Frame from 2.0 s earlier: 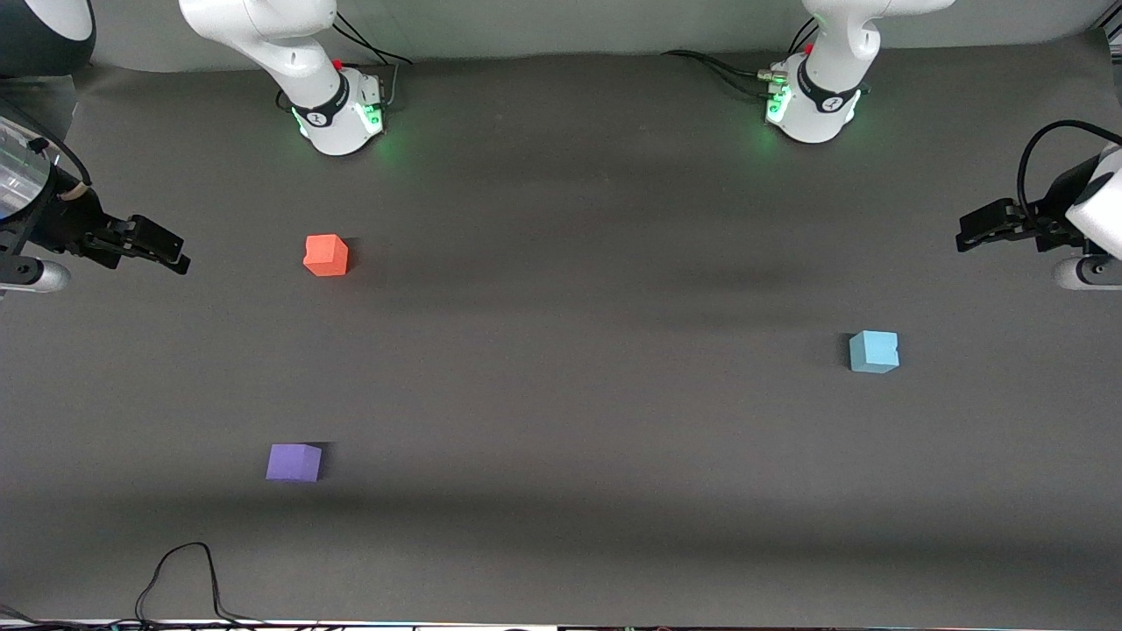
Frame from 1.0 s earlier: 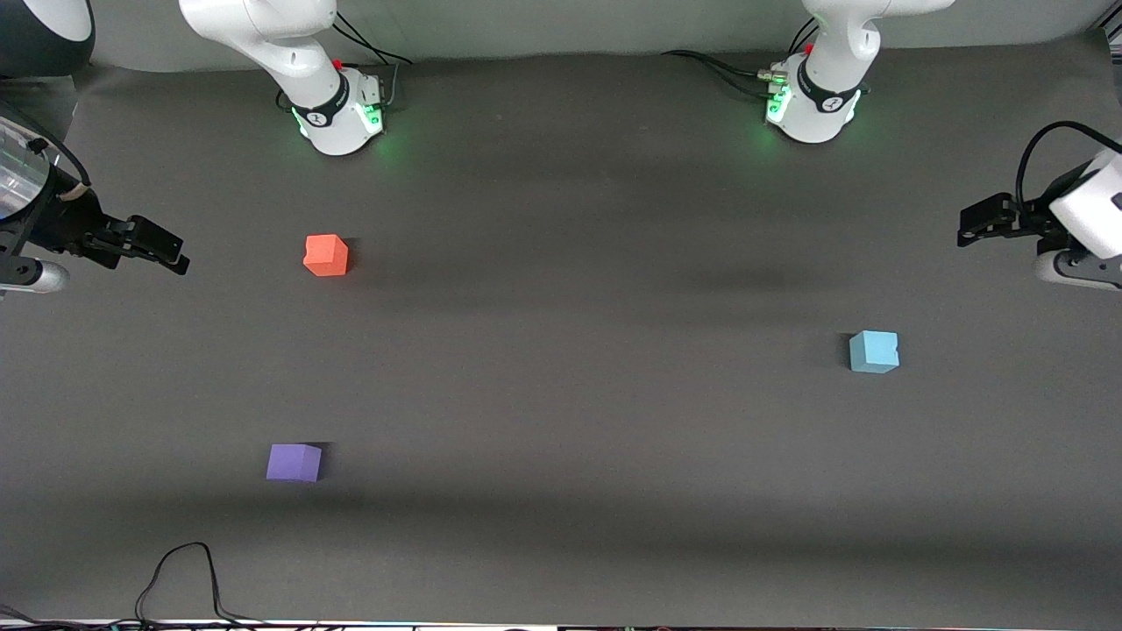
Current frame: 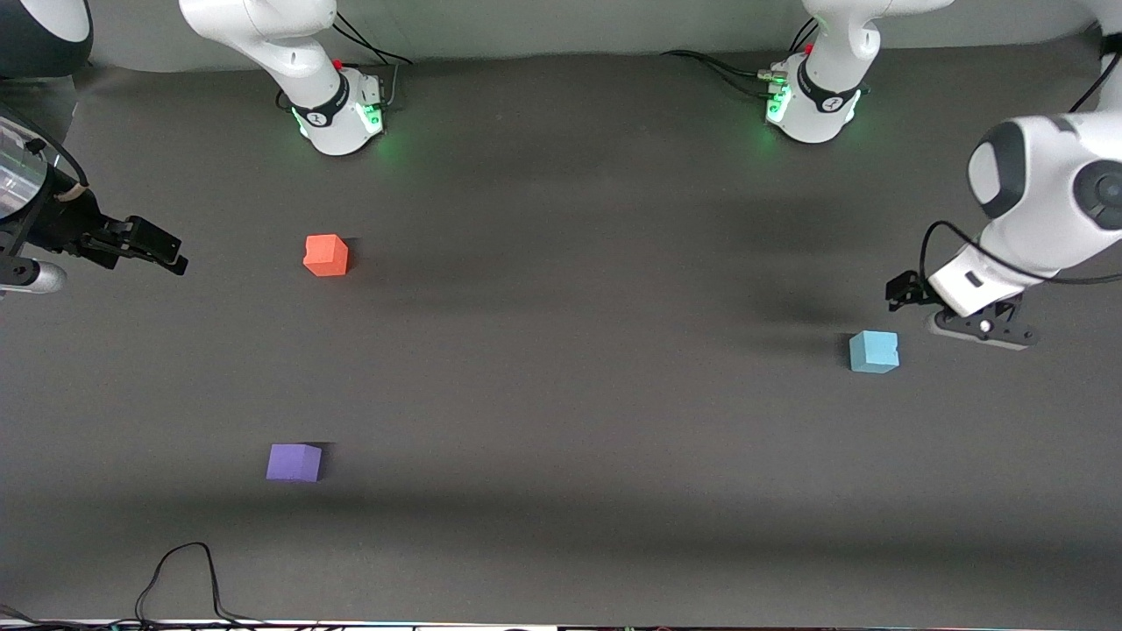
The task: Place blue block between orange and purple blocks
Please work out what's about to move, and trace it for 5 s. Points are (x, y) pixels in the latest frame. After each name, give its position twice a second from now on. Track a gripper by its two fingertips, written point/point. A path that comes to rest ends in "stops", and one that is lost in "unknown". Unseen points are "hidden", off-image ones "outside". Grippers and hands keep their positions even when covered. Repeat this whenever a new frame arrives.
light blue block: (873, 351) (873, 351) (873, 351) (877, 353) (860, 351) (721, 333) hidden hidden hidden (543, 321) (543, 321)
robot's left gripper: (893, 305)/(950, 316) (864, 345)/(914, 355) (854, 350)/(902, 358) (862, 356)/(891, 360) (859, 355)/(890, 356) (680, 326)/(712, 321) (546, 309)/(574, 304) (531, 325)/(558, 321) (524, 335)/(569, 329) (631, 352)/(687, 342) (865, 320)/(926, 315)
robot's right gripper: (118, 263)/(181, 268) (118, 263)/(181, 269) (118, 263)/(181, 269) (118, 263)/(181, 269) (118, 263)/(181, 269) (118, 263)/(180, 269) (117, 263)/(180, 269) (116, 263)/(179, 270) (109, 263)/(171, 271) (132, 265)/(194, 271) (338, 279)/(398, 269)

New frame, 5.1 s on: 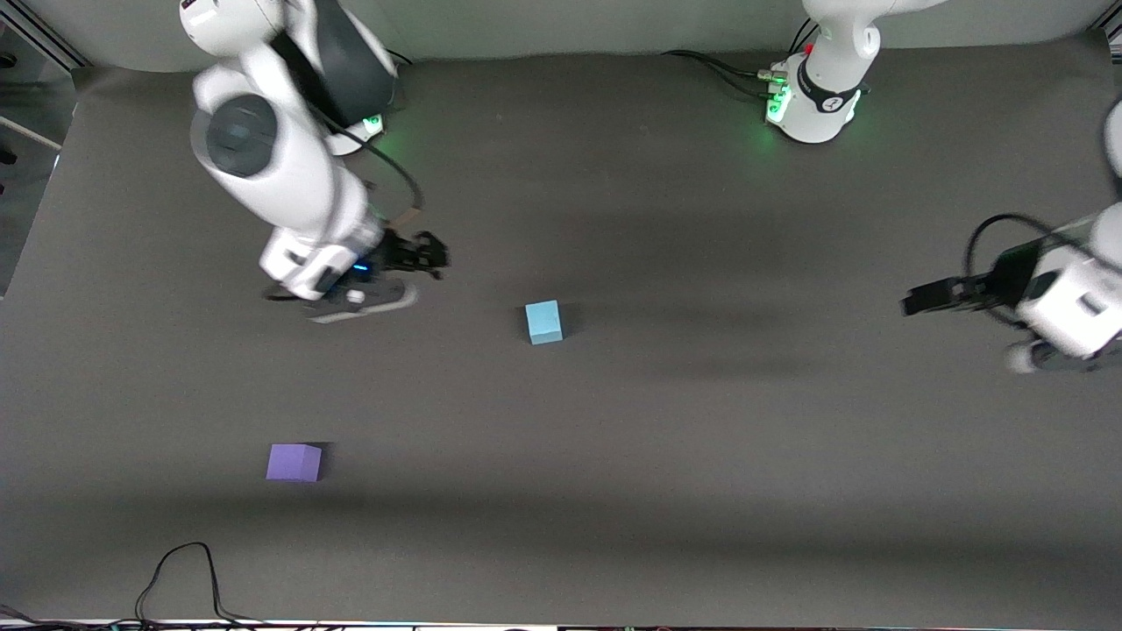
light blue block: (543, 321) (543, 321) (543, 321) (543, 321) (521, 321) (421, 323) (293, 332) (291, 344) (310, 352) stops
robot's left gripper: (903, 309)/(965, 304) (959, 260)/(1027, 258) (965, 259)/(1036, 256) (954, 259)/(1027, 259) (950, 268)/(1023, 267) (949, 268)/(1021, 268) (951, 268)/(1023, 269) (951, 267)/(1024, 269) (954, 265)/(1026, 266) stops
robot's right gripper: (374, 285)/(433, 274) (500, 305)/(550, 295) (515, 320)/(560, 311) (516, 326)/(559, 318) (522, 327)/(549, 323) (405, 326)/(437, 325) (251, 330)/(280, 329) (284, 344)/(309, 344) (296, 352)/(320, 351) (288, 353)/(327, 351) (284, 356)/(326, 350)

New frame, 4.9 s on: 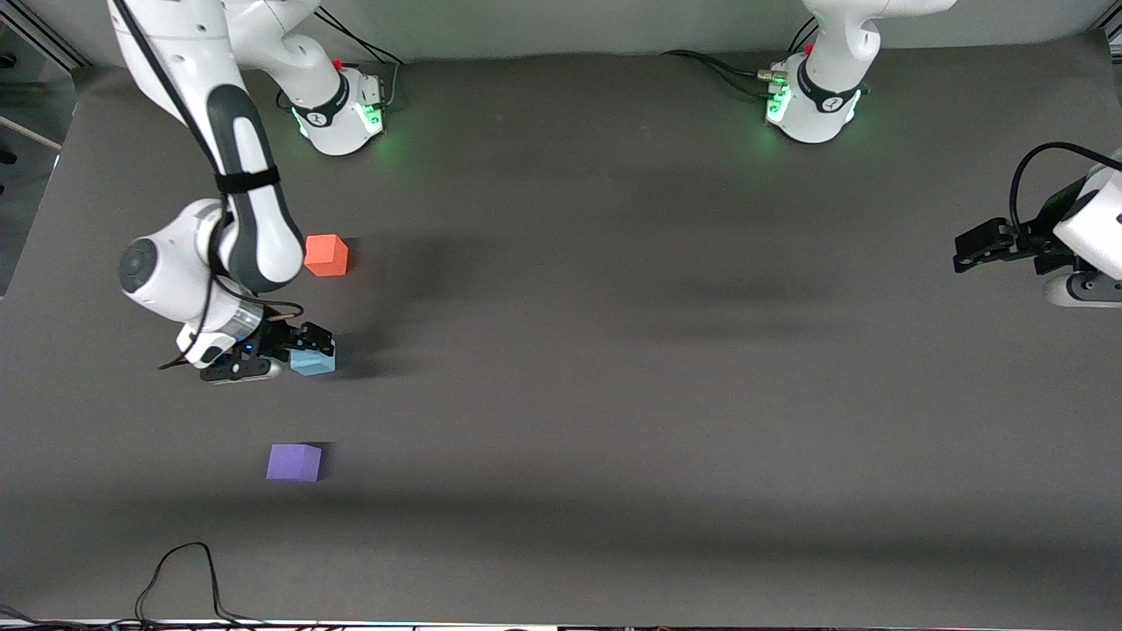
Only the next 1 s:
robot's right gripper: (287, 356)/(329, 351) (230, 341)/(277, 333) (161, 295)/(218, 285)

